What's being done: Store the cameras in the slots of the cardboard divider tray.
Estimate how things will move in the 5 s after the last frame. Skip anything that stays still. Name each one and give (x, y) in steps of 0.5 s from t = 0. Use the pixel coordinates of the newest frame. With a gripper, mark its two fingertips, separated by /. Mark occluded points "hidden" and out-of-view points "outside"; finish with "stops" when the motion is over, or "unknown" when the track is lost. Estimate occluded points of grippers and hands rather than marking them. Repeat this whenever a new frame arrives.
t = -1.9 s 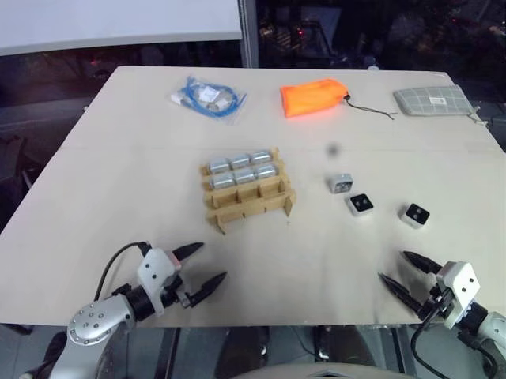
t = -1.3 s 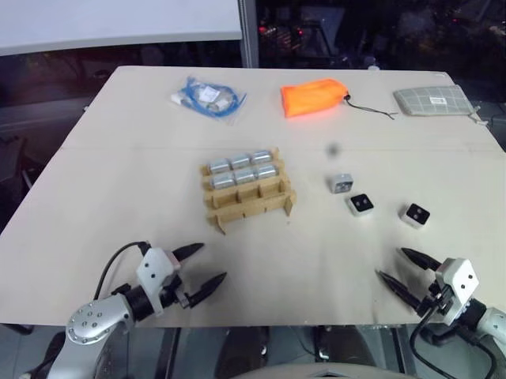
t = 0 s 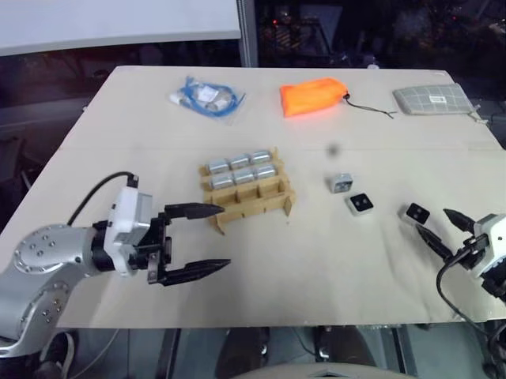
small silver cube camera with black face: (416, 216) (416, 216) (416, 216) (406, 213) (353, 196) (300, 196) (282, 199) (244, 208) (213, 200) (219, 197) (219, 199)
left gripper: (225, 209)/(232, 261) (227, 208)/(230, 261) (228, 208)/(229, 261) (230, 196)/(237, 246) (253, 196)/(268, 222) (272, 198)/(281, 206) (277, 198)/(281, 201) (241, 203)/(243, 209) (212, 194)/(213, 206) (219, 192)/(219, 203) (218, 192)/(219, 205)
right gripper: (443, 208)/(415, 224) (433, 207)/(413, 225) (422, 205)/(410, 225) (410, 206)/(401, 224) (355, 187)/(347, 210) (301, 182)/(296, 211) (285, 178)/(279, 215) (325, 181)/(319, 225) (346, 181)/(343, 231) (337, 171)/(331, 222) (336, 166)/(330, 218)

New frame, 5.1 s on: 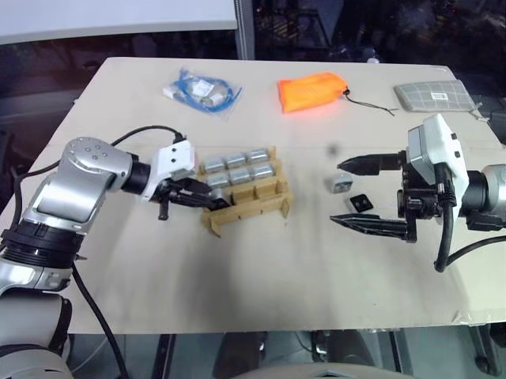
small silver cube camera with black face: (360, 205) (360, 205) (360, 205) (360, 205) (360, 204) (359, 200) (344, 184) (290, 189) (271, 186) (257, 179) (244, 173)
left gripper: (217, 193)/(218, 205) (213, 189)/(217, 205) (212, 166)/(213, 201) (213, 152)/(219, 192) (213, 176)/(218, 219) (219, 178)/(224, 220) (231, 169)/(243, 197) (274, 180)/(281, 187) (274, 177)/(279, 183) (259, 169)/(263, 180) (244, 161)/(247, 177)
right gripper: (337, 166)/(330, 217) (339, 160)/(330, 211) (342, 158)/(332, 208) (378, 180)/(354, 206) (379, 193)/(350, 207) (370, 193)/(348, 205) (352, 173)/(336, 193) (290, 172)/(283, 203) (295, 175)/(290, 211) (322, 180)/(318, 222) (349, 185)/(345, 234)

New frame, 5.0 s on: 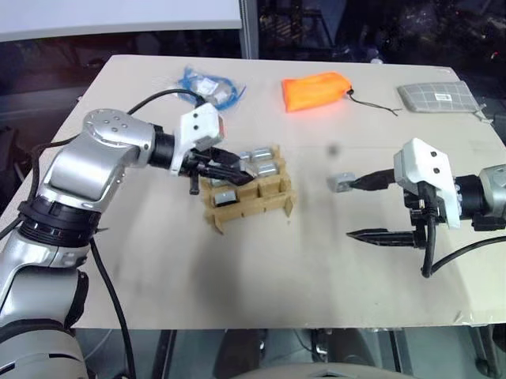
small silver cube camera with black face: (244, 173) (247, 187) (249, 191) (249, 192) (248, 193) stops
small silver cube camera: (341, 183) (341, 183) (341, 183) (341, 183) (341, 183) (341, 183) (341, 183) (341, 183) (338, 176) (271, 151) (270, 167)
left gripper: (244, 161)/(247, 177) (249, 176)/(253, 192) (253, 170)/(257, 190) (255, 153)/(260, 181) (255, 127)/(259, 166) (227, 139)/(233, 181) (213, 149)/(222, 190) (203, 163)/(216, 204) (203, 163)/(217, 204) (193, 168)/(202, 208) (189, 176)/(198, 215)
right gripper: (349, 185)/(345, 234) (337, 164)/(330, 213) (336, 158)/(328, 206) (340, 156)/(329, 203) (353, 155)/(337, 193) (357, 171)/(332, 194) (352, 171)/(337, 195) (341, 167)/(340, 196) (338, 167)/(334, 182) (271, 141)/(268, 160) (269, 150)/(269, 176)

